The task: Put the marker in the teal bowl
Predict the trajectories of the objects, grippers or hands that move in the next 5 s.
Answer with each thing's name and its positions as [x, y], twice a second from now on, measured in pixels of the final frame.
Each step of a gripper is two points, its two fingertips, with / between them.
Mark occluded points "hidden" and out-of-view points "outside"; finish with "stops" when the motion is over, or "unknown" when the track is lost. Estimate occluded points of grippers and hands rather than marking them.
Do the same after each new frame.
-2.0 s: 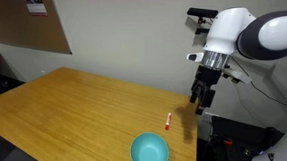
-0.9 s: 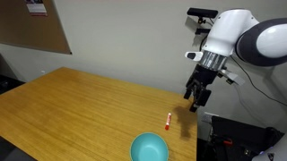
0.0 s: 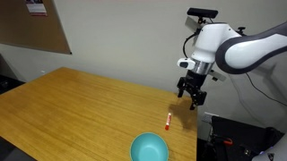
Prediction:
gripper: [180, 97]/[191, 109] [175, 98]/[187, 109] [175, 98]/[187, 108] [175, 98]/[187, 109] [174, 97]/[187, 108] [176, 97]/[190, 106] [175, 99]/[190, 106] [172, 102]/[187, 109] [171, 104]/[186, 111] [170, 107]/[184, 115] [169, 110]/[183, 117]

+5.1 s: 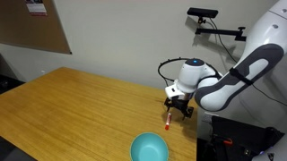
red and white marker: [168, 121] [168, 121] [168, 121] [168, 121] [168, 121] [168, 121] [168, 121] [168, 121] [168, 121] [167, 119] [169, 114]
gripper: [169, 111]/[183, 118] [168, 113]/[181, 121] [166, 113]/[179, 121] [164, 113]/[177, 119] [162, 113]/[175, 120] [162, 115]/[175, 122] [162, 117]/[175, 123] [162, 118]/[173, 123] [165, 119]/[170, 122] [167, 118]/[169, 120] [170, 112]/[172, 114]

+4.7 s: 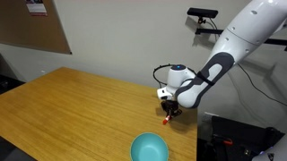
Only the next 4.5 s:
red and white marker: [169, 118] [170, 112] [170, 109] [167, 112] [165, 117] [162, 123] [160, 130] [158, 138] [150, 152] [150, 152]
gripper: [168, 116]/[170, 118] [170, 110]/[173, 112] [170, 107]/[172, 108] [166, 109]/[169, 111] [163, 114]/[166, 116] [161, 119]/[164, 121] [158, 126]/[162, 127] [156, 133]/[160, 134] [151, 138]/[158, 140] [145, 134]/[163, 139]

